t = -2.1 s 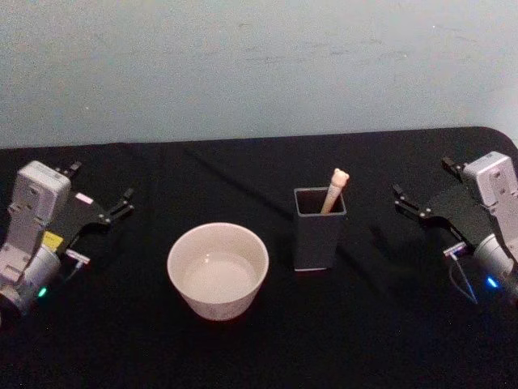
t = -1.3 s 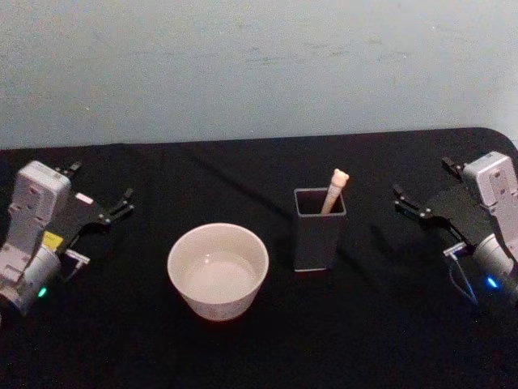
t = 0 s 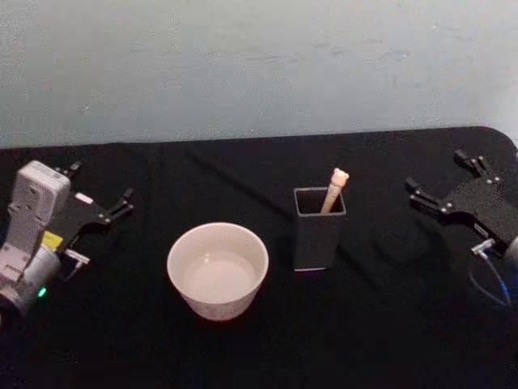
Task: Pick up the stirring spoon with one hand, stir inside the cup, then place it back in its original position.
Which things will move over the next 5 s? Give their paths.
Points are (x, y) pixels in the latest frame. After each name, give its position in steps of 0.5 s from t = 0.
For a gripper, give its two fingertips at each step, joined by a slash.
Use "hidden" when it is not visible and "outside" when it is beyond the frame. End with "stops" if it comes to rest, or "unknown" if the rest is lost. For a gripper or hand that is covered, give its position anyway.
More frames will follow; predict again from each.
metal spoon with cream handle: (325, 214) (325, 214) (325, 214) (325, 214) (325, 214) (325, 214) (325, 214) (325, 214) (325, 214) (326, 210) (330, 192)
robot's right gripper: (412, 181)/(459, 154) (379, 210)/(419, 178) (342, 211)/(379, 180) (323, 201)/(359, 173) (318, 195)/(354, 169) (319, 195)/(355, 169) (321, 194)/(353, 170) (329, 188)/(345, 176) (334, 185)/(342, 179) (334, 185)/(342, 179) (343, 159)/(352, 153)

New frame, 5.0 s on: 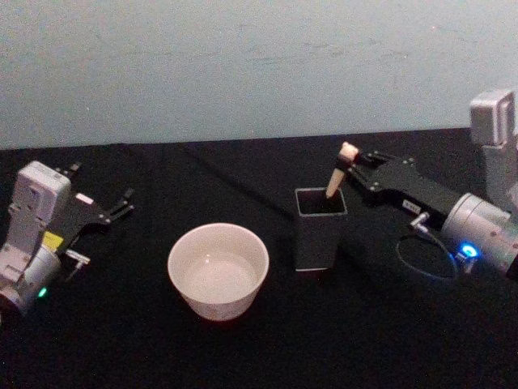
metal spoon with cream handle: (330, 192) (317, 161) (288, 155) (254, 208) (239, 239) (216, 253) (210, 241) (222, 225) (247, 240) (231, 263) (210, 250)
robot's right gripper: (343, 159)/(352, 153) (355, 105)/(364, 100) (303, 118)/(311, 111) (263, 177)/(271, 167) (244, 208)/(251, 198) (219, 226)/(225, 216) (199, 213)/(206, 203) (218, 186)/(225, 178) (245, 206)/(252, 197) (237, 233)/(243, 223) (205, 223)/(212, 214)

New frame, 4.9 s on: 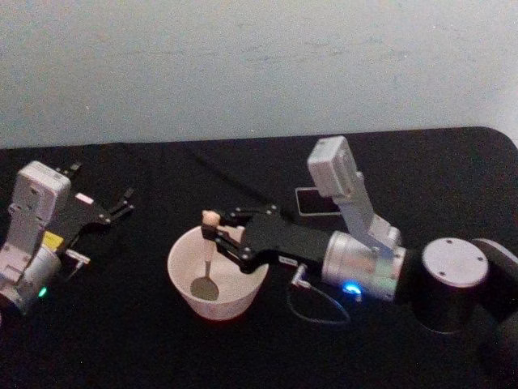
metal spoon with cream handle: (208, 256) (218, 226) (242, 224) (234, 247) (216, 251) (201, 238) (225, 224) (231, 232) (210, 237) (220, 212) (242, 184)
robot's right gripper: (210, 229)/(217, 219) (210, 193)/(217, 184) (244, 186)/(251, 178) (239, 216)/(246, 207) (208, 228)/(215, 218) (197, 204)/(204, 196) (227, 183)/(235, 175) (235, 204)/(243, 195) (211, 202)/(219, 194) (220, 177)/(229, 169) (249, 145)/(258, 139)

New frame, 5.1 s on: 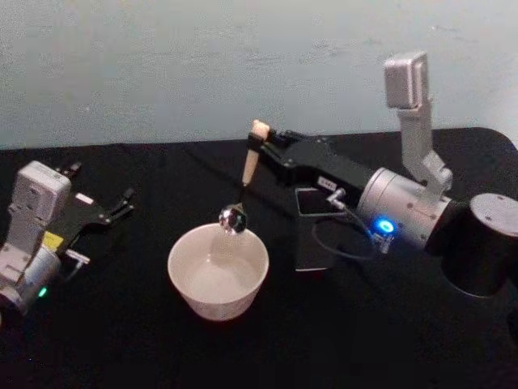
metal spoon with cream handle: (247, 178) (287, 159) (328, 139) (341, 154) (337, 177) (330, 198) (325, 211) stops
robot's right gripper: (255, 138)/(264, 133) (291, 107)/(300, 104) (350, 91)/(359, 88) (362, 112)/(371, 108) (351, 141)/(360, 137) (340, 163)/(348, 159) (334, 181)/(343, 177) stops

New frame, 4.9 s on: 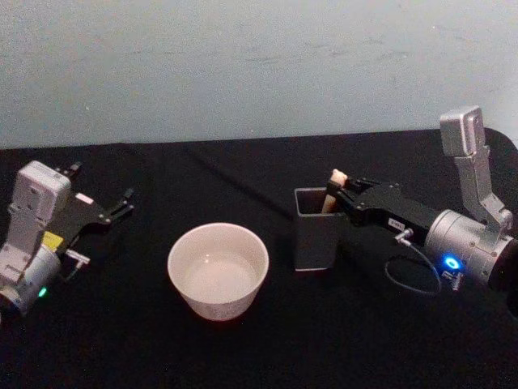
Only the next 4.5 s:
robot's right gripper: (334, 185)/(342, 180) (325, 188)/(348, 176) (319, 193)/(355, 173) (321, 188)/(358, 169) (358, 115)/(407, 99) (374, 185)/(424, 165) (373, 205)/(421, 186) stops

